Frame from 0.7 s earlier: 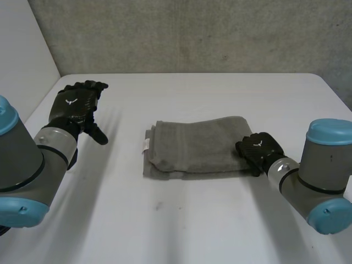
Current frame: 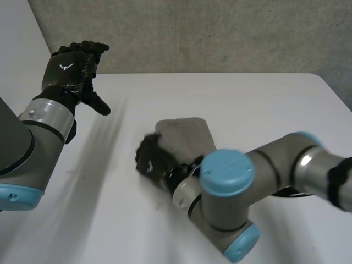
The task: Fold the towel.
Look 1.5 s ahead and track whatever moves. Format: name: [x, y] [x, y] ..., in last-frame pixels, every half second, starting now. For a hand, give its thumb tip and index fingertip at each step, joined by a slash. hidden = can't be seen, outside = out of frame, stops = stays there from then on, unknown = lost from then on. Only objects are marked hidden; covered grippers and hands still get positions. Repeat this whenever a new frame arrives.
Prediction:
left robot hand: [107, 112]/[107, 47] [163, 142]/[168, 91] [172, 160]/[178, 112] [95, 84]/[92, 11]
right robot hand: [167, 153]/[158, 135] [219, 147]/[207, 101] [213, 160]/[202, 117] [281, 82]/[281, 18]

